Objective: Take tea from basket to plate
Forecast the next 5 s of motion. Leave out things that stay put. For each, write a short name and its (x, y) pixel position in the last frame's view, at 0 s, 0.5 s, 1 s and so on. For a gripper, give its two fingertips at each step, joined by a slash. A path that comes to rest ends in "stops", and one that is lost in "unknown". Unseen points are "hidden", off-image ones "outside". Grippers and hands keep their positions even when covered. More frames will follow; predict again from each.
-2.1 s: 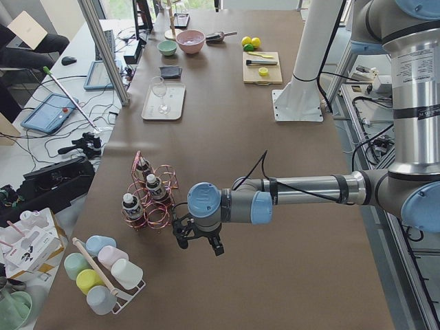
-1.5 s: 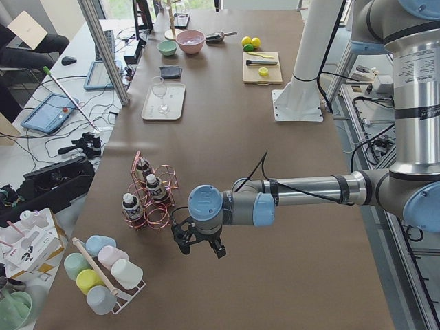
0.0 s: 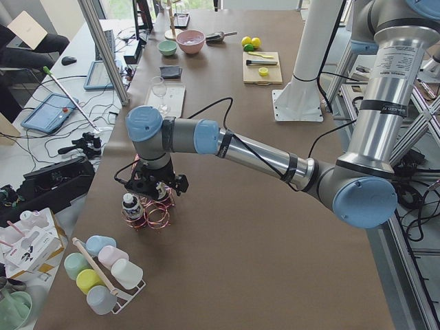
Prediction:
copper wire basket: (151, 196) (151, 196) (151, 196) (151, 196) (151, 196) (151, 196) (151, 195) (154, 187) (161, 169) (179, 139) (195, 112)
tea bottle with white cap: hidden (144, 171) (144, 171) (144, 171) (144, 171) (144, 171) (144, 171) (147, 162) (155, 144) (171, 117) (185, 92)
tea bottle with white cap: (133, 210) (133, 210) (133, 210) (133, 210) (133, 210) (133, 210) (133, 210) (136, 200) (145, 180) (165, 149) (184, 121)
tea bottle with white cap: (158, 190) (158, 190) (158, 190) (158, 190) (158, 190) (158, 190) (158, 190) (161, 182) (170, 163) (187, 134) (203, 107)
robot's left gripper: (179, 195)/(155, 186) (164, 177)/(139, 172) (155, 168)/(130, 164) (149, 169)/(125, 166) (147, 171)/(124, 168) (147, 169)/(126, 167) (140, 167)/(133, 166) (140, 161)/(134, 160) (153, 128)/(147, 126) (174, 90)/(168, 89) (194, 72)/(189, 71)

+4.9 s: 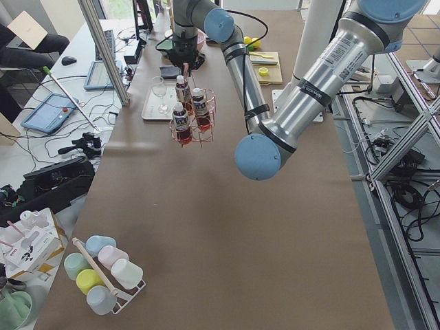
copper wire basket: (193, 114) (203, 101) (213, 88) (222, 76) (225, 75) (228, 74) (229, 73) (229, 73) (233, 74) (231, 74) (227, 74)
tea bottle with white cap: (184, 94) (194, 82) (204, 70) (214, 59) (217, 58) (220, 56) (221, 56) (220, 58) (222, 59) (221, 58) (218, 59)
tea bottle with white cap: (181, 124) (192, 110) (203, 95) (213, 82) (217, 81) (221, 79) (222, 79) (223, 80) (226, 81) (225, 81) (221, 82)
tea bottle with white cap: (201, 109) (210, 97) (220, 84) (229, 72) (232, 70) (235, 68) (236, 68) (237, 69) (239, 69) (237, 69) (234, 70)
robot's left gripper: (191, 75)/(185, 74) (209, 60)/(204, 60) (214, 43)/(210, 43) (223, 40)/(219, 39) (228, 35)/(223, 35) (230, 36)/(226, 35) (232, 38)/(227, 37) stops
robot's right gripper: (217, 18)/(217, 12) (217, 18)/(217, 12) (217, 18)/(217, 12) (218, 18)/(218, 13) (218, 19)/(218, 13) (217, 19)/(218, 13) (214, 16)/(214, 11) (211, 13)/(209, 9) (211, 10)/(208, 6) (217, 12)/(212, 8) (218, 17)/(212, 14)

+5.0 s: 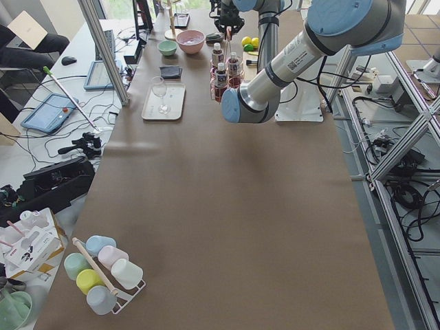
copper wire basket: (227, 74) (229, 75) (229, 75) (228, 76) (228, 77) (229, 82) (231, 87) stops
tea bottle with white cap: (217, 59) (220, 61) (219, 61) (218, 62) (218, 63) (220, 69) (223, 74) stops
tea bottle with white cap: (221, 82) (223, 83) (223, 84) (222, 85) (221, 86) (223, 91) (225, 95) stops
tea bottle with white cap: (234, 70) (236, 71) (236, 72) (235, 73) (234, 74) (236, 79) (238, 83) stops
robot's left gripper: (230, 40)/(225, 40) (230, 41)/(226, 41) (230, 42)/(226, 42) (230, 43)/(226, 43) (229, 46)/(225, 46) (232, 52)/(227, 52) (233, 55)/(228, 55) stops
robot's right gripper: (218, 17)/(212, 15) (217, 20)/(210, 18) (220, 24)/(210, 22) (219, 26)/(210, 25) (219, 26)/(209, 25) (219, 27)/(207, 26) (218, 31)/(206, 30) (219, 39)/(207, 37) (220, 43)/(208, 41) (222, 46)/(209, 44) (227, 53)/(214, 51)

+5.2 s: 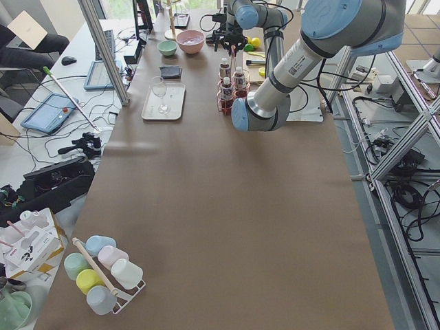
tea bottle with white cap: (225, 74) (225, 74) (225, 74) (225, 74) (226, 74) (226, 74) (226, 74) (225, 74) (226, 73) (228, 70) (231, 66)
robot's right gripper: (229, 55)/(216, 53) (230, 59)/(221, 58) (232, 61)/(223, 60) (231, 61)/(222, 60) (230, 62)/(222, 60) (229, 63)/(221, 61) (229, 63)/(222, 61) (227, 63)/(222, 62) (228, 62)/(223, 61) (231, 58)/(226, 57) (236, 53)/(231, 52)

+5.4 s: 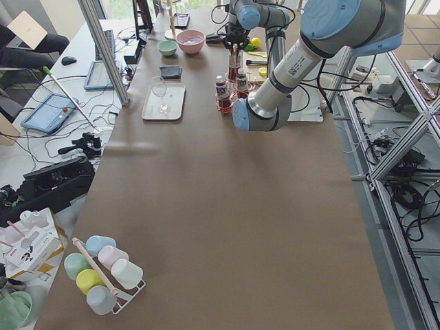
copper wire basket: (234, 89) (234, 89) (234, 88) (234, 88) (234, 88) (234, 88) (234, 88) (233, 88) (230, 84) (229, 92) (229, 104)
tea bottle with white cap: (234, 63) (224, 57) (215, 51) (205, 46) (192, 51) (179, 56) (167, 61) (163, 69) (163, 74) (163, 77) (163, 79)
tea bottle with white cap: (223, 95) (223, 95) (224, 95) (225, 95) (225, 95) (225, 95) (225, 95) (224, 95) (221, 92) (219, 101) (217, 115)
tea bottle with white cap: (242, 86) (242, 85) (241, 85) (241, 84) (241, 84) (241, 84) (241, 84) (240, 84) (238, 80) (237, 88) (237, 100)
robot's left gripper: (236, 56)/(232, 56) (236, 56)/(232, 56) (236, 56)/(232, 56) (236, 56)/(231, 56) (235, 56)/(231, 56) (235, 56)/(231, 56) (235, 56)/(231, 56) (235, 56)/(231, 56) (234, 54)/(229, 54) (227, 51)/(222, 50) (220, 59)/(214, 58)
robot's right gripper: (237, 48)/(232, 47) (233, 40)/(227, 39) (222, 31)/(217, 30) (205, 29)/(201, 27) (187, 33)/(183, 31) (172, 40)/(168, 38) (161, 48)/(157, 46) (159, 55)/(156, 53) (160, 62)/(157, 60) (160, 64)/(157, 62) (161, 66)/(158, 63)

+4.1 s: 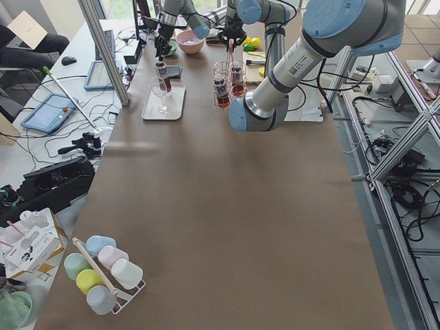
copper wire basket: (230, 82) (229, 95) (229, 107) (228, 120) (224, 141) (220, 161) (196, 188) (187, 204) (182, 213) (180, 216) (179, 219)
tea bottle with white cap: (221, 91) (219, 104) (217, 118) (215, 133) (207, 155) (200, 178) (176, 203) (167, 219) (162, 228) (160, 232) (158, 235)
tea bottle with white cap: (237, 79) (237, 91) (237, 103) (236, 115) (232, 137) (227, 158) (204, 184) (196, 199) (192, 207) (190, 211) (188, 214)
robot's left gripper: (232, 53)/(228, 52) (225, 51)/(220, 50) (221, 64)/(215, 63) (223, 85)/(218, 84) (220, 108)/(214, 107) (208, 136)/(201, 134) (194, 161)/(187, 160) (184, 176)/(177, 175) (178, 184)/(172, 183) (174, 192)/(168, 191) (172, 196)/(165, 195)
robot's right gripper: (160, 62)/(157, 60) (160, 65)/(157, 62) (161, 66)/(158, 64) (164, 65)/(159, 61) (167, 61)/(159, 55) (178, 43)/(169, 37) (194, 22)/(188, 17) (198, 8)/(195, 3) (207, 9)/(206, 4) (211, 11)/(211, 6) (212, 12)/(212, 7)

